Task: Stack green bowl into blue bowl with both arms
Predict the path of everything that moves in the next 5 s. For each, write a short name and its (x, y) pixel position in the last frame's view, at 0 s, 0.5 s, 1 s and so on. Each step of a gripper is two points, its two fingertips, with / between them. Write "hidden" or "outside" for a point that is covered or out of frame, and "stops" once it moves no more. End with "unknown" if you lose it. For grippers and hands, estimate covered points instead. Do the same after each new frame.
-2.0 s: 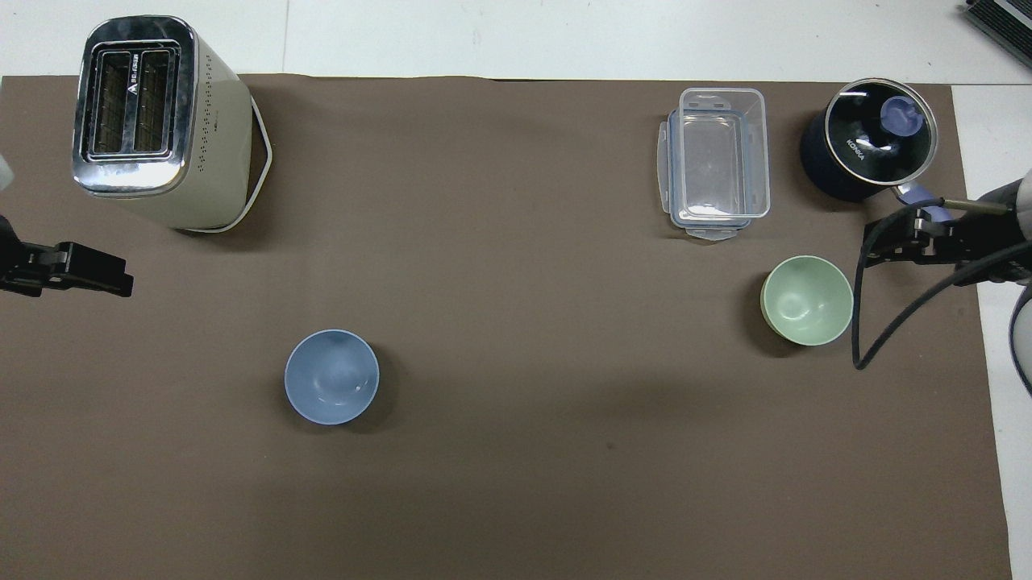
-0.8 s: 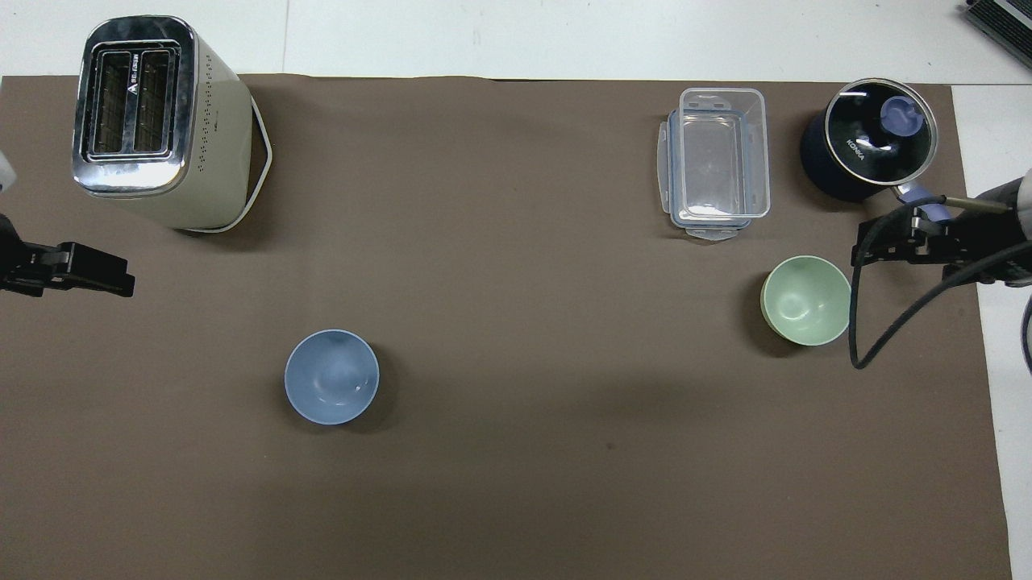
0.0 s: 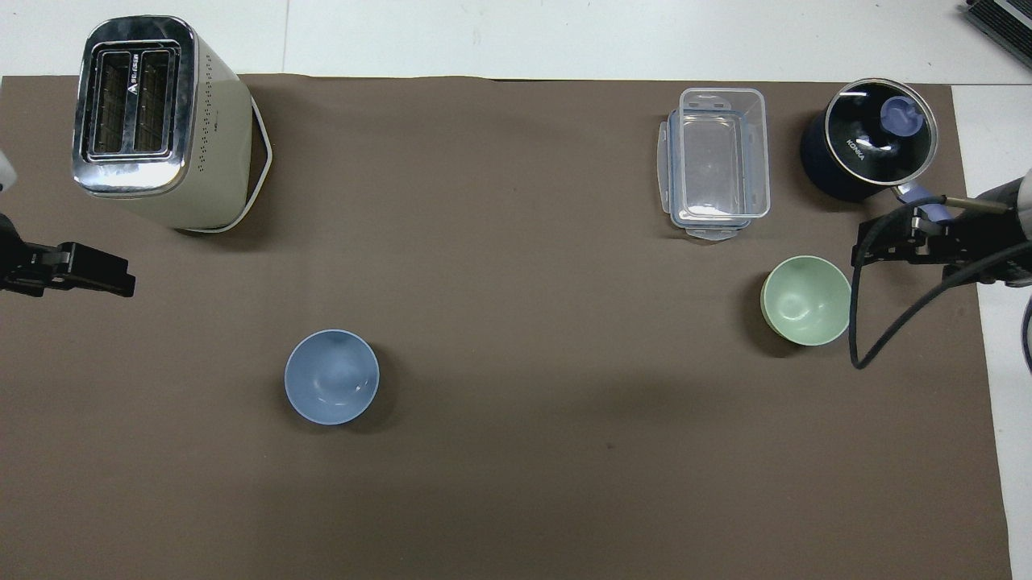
robot's left gripper: (124, 285)/(39, 286) (124, 285)/(40, 286) (142, 289)/(60, 290) (188, 294)/(112, 291) (222, 302)/(151, 298) (255, 312)/(187, 305) (278, 326)/(213, 318) (302, 342)/(241, 335) (331, 354)/(274, 347) (334, 363)/(277, 355) (334, 366)/(279, 359)

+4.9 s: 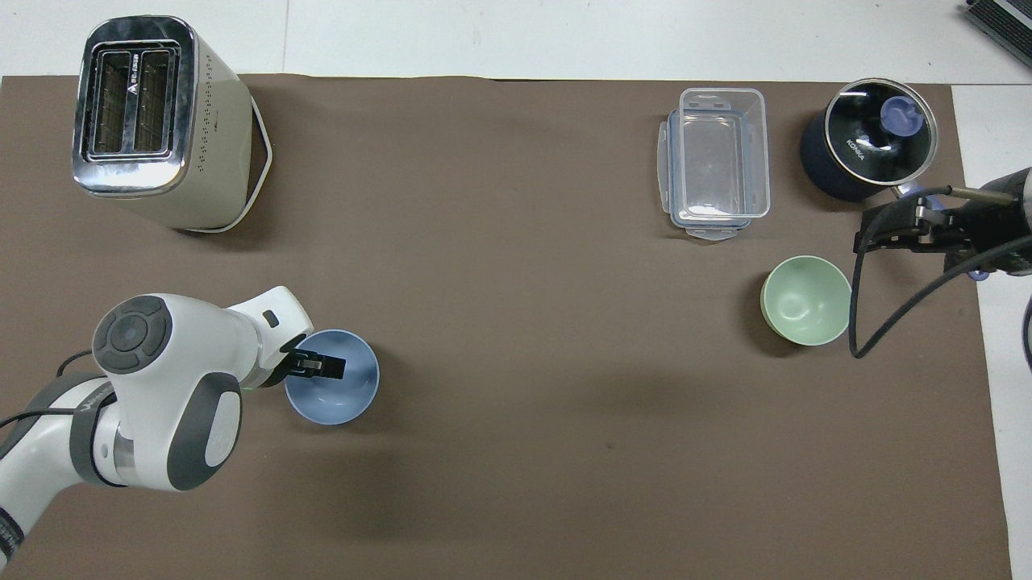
blue bowl: (332, 377) (332, 377) (339, 378) (336, 364) (309, 341) (358, 343) (461, 379) (508, 406) (507, 407) (498, 401) (498, 401)
robot's left gripper: (334, 365)/(278, 358) (335, 368)/(280, 361) (323, 366)/(297, 363) (304, 356)/(301, 356) (268, 334)/(265, 334) (304, 337)/(301, 337) (424, 366)/(421, 366) (481, 399)/(477, 398) (459, 362)/(414, 358) (363, 288)/(301, 291) (222, 267)/(155, 264)
robot's right gripper: (946, 263)/(861, 243) (946, 263)/(861, 243) (946, 263)/(861, 243) (946, 263)/(861, 243) (946, 263)/(861, 243) (946, 262)/(861, 243) (946, 251)/(861, 231) (946, 251)/(861, 231) (945, 251)/(861, 231) (939, 249)/(856, 232) (898, 259)/(826, 249)

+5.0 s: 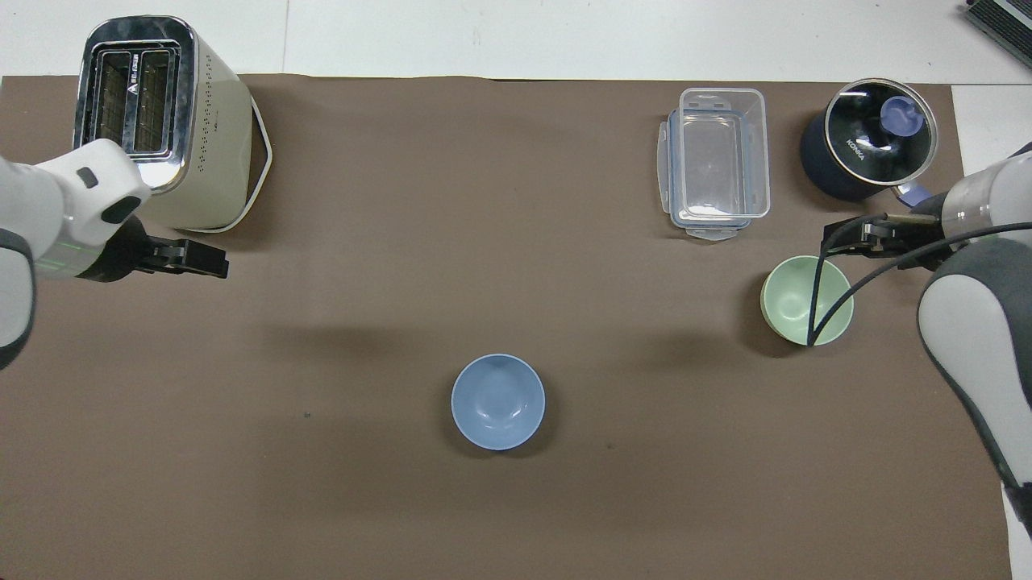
green bowl: (806, 300) (806, 300) (806, 300) (806, 300) (806, 300) (803, 299) (800, 295) (765, 290) (670, 305) (556, 349) (520, 381)
robot's left gripper: (219, 267)/(151, 263) (153, 263)/(78, 260) (119, 262)/(35, 263) stops
robot's right gripper: (898, 260)/(826, 250) (895, 278)/(833, 275) (876, 285)/(819, 284) (866, 290)/(816, 290) (856, 291)/(825, 292) (844, 292)/(838, 292) (845, 292)/(842, 292) (812, 286)/(809, 286) (717, 300)/(714, 301) (606, 344)/(603, 344) (567, 374)/(564, 374)

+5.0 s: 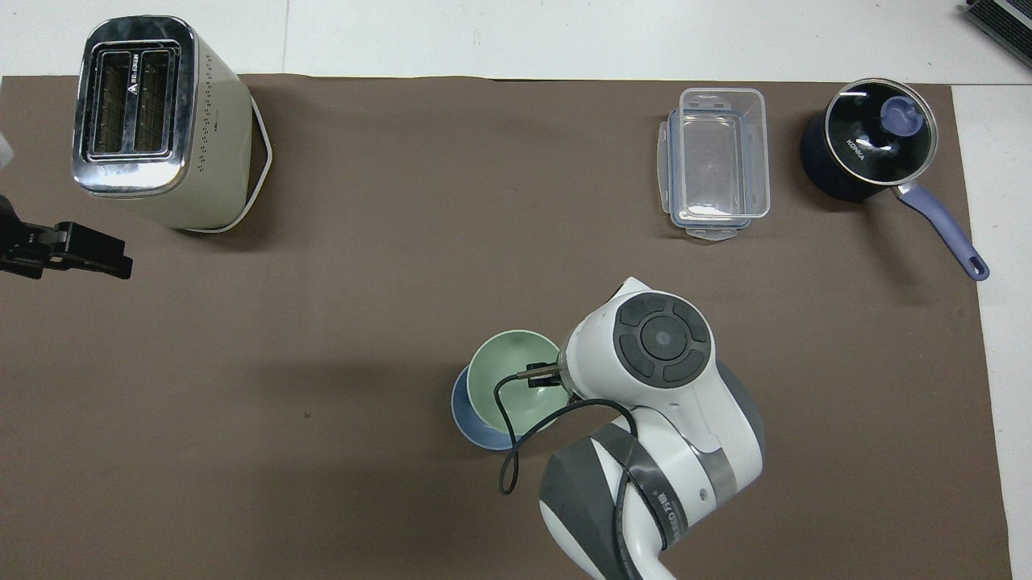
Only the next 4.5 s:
green bowl: (519, 382) (497, 394) stops
robot's right gripper: (567, 375)/(564, 375) (544, 388)/(541, 388) (545, 386)/(538, 387) (576, 372)/(519, 373) (700, 315)/(631, 305) (935, 248)/(853, 229) (998, 245)/(905, 226) (993, 262)/(898, 245) (987, 288)/(893, 271) (987, 283)/(894, 265)

